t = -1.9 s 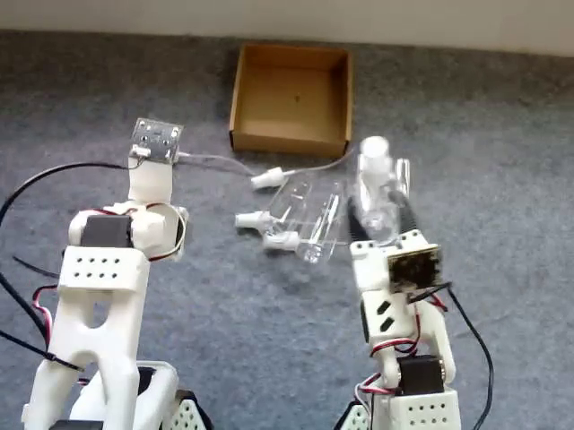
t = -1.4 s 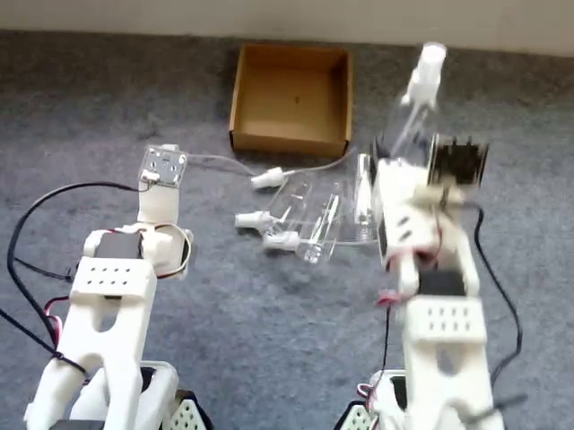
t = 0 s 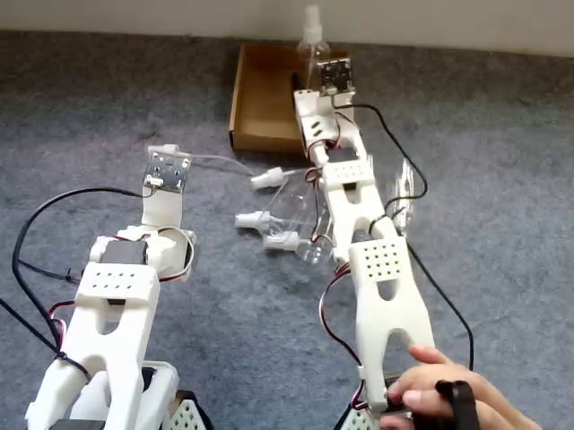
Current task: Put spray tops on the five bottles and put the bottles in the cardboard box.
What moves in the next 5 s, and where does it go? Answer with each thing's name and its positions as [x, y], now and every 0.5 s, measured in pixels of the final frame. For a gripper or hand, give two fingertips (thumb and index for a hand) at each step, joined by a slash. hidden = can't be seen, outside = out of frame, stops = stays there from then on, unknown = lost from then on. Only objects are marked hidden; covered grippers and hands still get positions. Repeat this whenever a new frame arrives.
clear plastic bottle: [314, 70] [321, 73] [328, 72] [326, 78] [324, 84] [325, 87] [339, 73] [336, 53] [324, 71] [330, 79] [336, 88]
white spray top with tube: [312, 33] [321, 37] [327, 36] [324, 43] [320, 51] [322, 54] [339, 36] [337, 15] [324, 36] [330, 44] [338, 53]
open cardboard box: [291, 99] [292, 99] [296, 99] [296, 100] [297, 100] [297, 101] [300, 104] [300, 104] [300, 104] [302, 104] [307, 104]
right gripper: [295, 73]/[330, 71] [302, 82]/[337, 79] [310, 84]/[344, 80] [310, 91]/[343, 86] [310, 98]/[342, 93] [313, 101]/[344, 97] [322, 84]/[356, 81] [317, 57]/[354, 55] [305, 73]/[341, 70] [309, 79]/[347, 77] [313, 78]/[357, 77]
human hand: [381, 422]/[404, 399] [395, 428]/[393, 410] [435, 428]/[429, 421] outside outside outside [465, 428]/[464, 419] [389, 426]/[405, 392] [389, 426]/[403, 395] [397, 428]/[408, 399] [406, 427]/[429, 402]

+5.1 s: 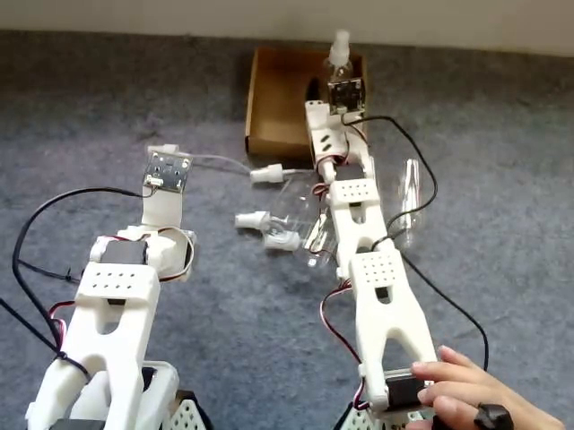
clear plastic bottle: [288, 205] [288, 205] [288, 205] [288, 205] [288, 205] [287, 205] [287, 205] [285, 204] [282, 199] [279, 196] [273, 197]
right gripper: [314, 78]/[359, 77] [318, 71]/[364, 70] [323, 64]/[370, 63] [330, 45]/[379, 40] [338, 26]/[388, 18] [330, 69]/[368, 55] [319, 128]/[340, 106] [308, 175]/[316, 148] [303, 176]/[310, 148] [305, 179]/[317, 152] [306, 179]/[320, 152]
human hand: [407, 426]/[434, 403] [452, 424]/[444, 403] [496, 421]/[455, 403] outside outside outside outside outside outside outside outside

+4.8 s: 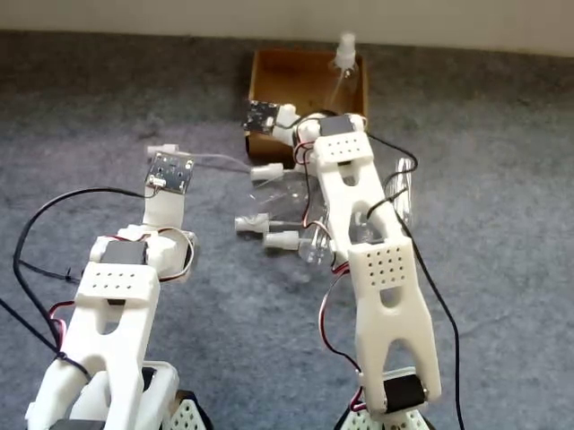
clear plastic bottle: [342, 88] [342, 88] [342, 88] [343, 95] [346, 102] [348, 113] [348, 117] [346, 108] stops
white spray top with tube: [345, 58] [345, 58] [345, 58] [348, 64] [351, 71] [352, 81] [352, 84] [351, 75] stops
open cardboard box: [308, 105] [308, 105] [308, 105] [309, 110] [311, 117] [313, 127] [313, 131] [311, 122] stops
clear plastic bottle: [276, 196] [267, 198] [267, 198] [267, 198] [267, 200] [266, 207] stops
clear plastic bottle: [322, 225] [322, 225] [322, 225] [323, 225] [324, 227] [331, 231] stops
clear plastic bottle: [363, 201] [363, 201] [363, 201] [363, 204] [364, 209] [366, 219] stops
white spray top with tube: [278, 171] [278, 173] [278, 173] [278, 175] [279, 178] [280, 188] stops
white spray top with tube: [263, 223] [263, 223] [263, 223] [263, 223] [263, 225] [263, 232] stops
right gripper: [306, 179]/[319, 152] [307, 178]/[321, 152] [307, 178]/[321, 152] [309, 180]/[322, 157] [311, 183]/[323, 163] [313, 190]/[324, 173] [314, 192]/[325, 176] [312, 179]/[326, 160] [311, 166]/[334, 144] [315, 122]/[354, 100] [373, 98]/[423, 95]

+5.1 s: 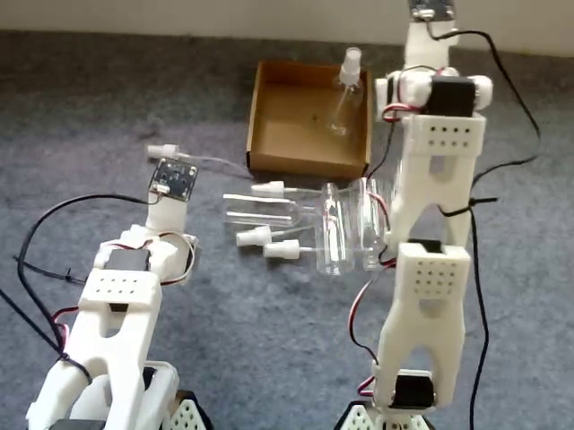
clear plastic bottle: [345, 106] [345, 106] [345, 106] [346, 105] [344, 103] [327, 96] [308, 88] [296, 91] [294, 91] [294, 91] [291, 83]
white spray top with tube: [351, 73] [351, 73] [351, 73] [351, 71] [348, 70] [312, 70] [267, 75] [254, 83] [251, 85] [251, 85] [234, 79]
left gripper: [165, 252]/[187, 255] [161, 269]/[181, 274] [160, 276]/[179, 281] stops
right gripper: [387, 94]/[439, 96] [375, 129]/[432, 127] [367, 124]/[429, 120] [349, 108]/[409, 103] [323, 106]/[377, 97] [309, 110]/[356, 102] [310, 108]/[354, 101] [312, 109]/[356, 97] [314, 104]/[356, 85] [292, 109]/[325, 79] [284, 101]/[319, 73]
human hand: outside outside outside outside [426, 428]/[416, 425] [401, 428]/[388, 424] [404, 428]/[393, 422] outside outside [363, 414]/[348, 375] [369, 423]/[351, 396]

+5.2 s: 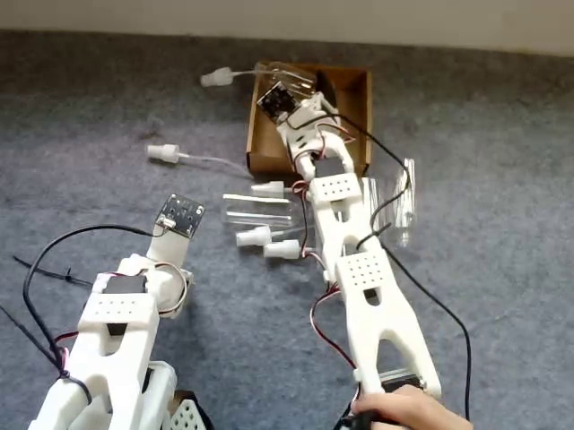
clear plastic bottle: [289, 79] [292, 70] [330, 64] [363, 52] [376, 20] [383, 9] [444, 13] [464, 87] [432, 138] [407, 146] [390, 151]
white spray top with tube: [226, 76] [228, 56] hidden hidden hidden hidden hidden [430, 4] [419, 22] [401, 47] [382, 70]
left gripper: [161, 279]/[181, 284] [161, 279]/[181, 284] [161, 279]/[181, 284] [161, 279]/[181, 284] [161, 279]/[181, 284] [161, 279]/[181, 284] [161, 279]/[181, 284] [161, 279]/[181, 284] [161, 278]/[181, 283] [162, 260]/[184, 266] [164, 232]/[190, 239]
right gripper: [283, 97]/[319, 71] [292, 90]/[323, 73] [322, 83]/[352, 75] [348, 66]/[380, 67] [356, 23]/[395, 29] [360, 24]/[406, 31] [414, 11]/[474, 32] [435, 96]/[499, 111] [404, 154]/[456, 160] [382, 160]/[429, 163] [368, 162]/[416, 165]
human hand: [372, 427]/[352, 407] [420, 423]/[448, 421] [493, 426]/[500, 422] [552, 428]/[542, 423] outside outside outside outside outside outside outside

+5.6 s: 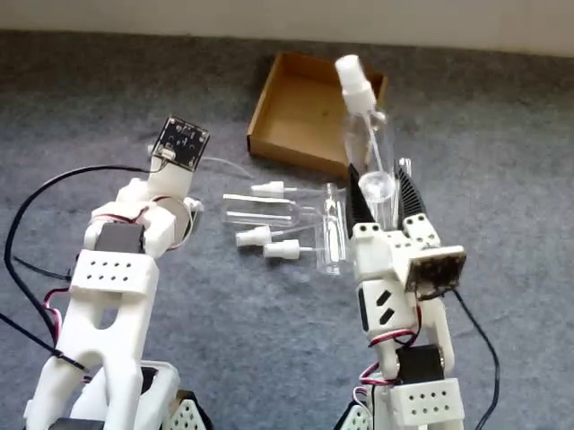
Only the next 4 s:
clear plastic bottle: [370, 157] [344, 167] [317, 177] [310, 181] [306, 184] stops
white spray top with tube: [360, 97] [330, 112] [300, 126] [300, 132] [292, 133] [290, 134] stops
left gripper: [166, 199]/[197, 206] [205, 144]/[239, 152] [244, 90]/[282, 98] [249, 81]/[289, 90] [222, 47]/[270, 59] [181, 61]/[234, 74] [163, 83]/[218, 96] [232, 132]/[286, 151] [274, 161]/[327, 184]
right gripper: [351, 164]/[400, 168] [326, 179]/[373, 176] [302, 194]/[345, 184] [296, 197]/[338, 184] [291, 199]/[334, 184] stops

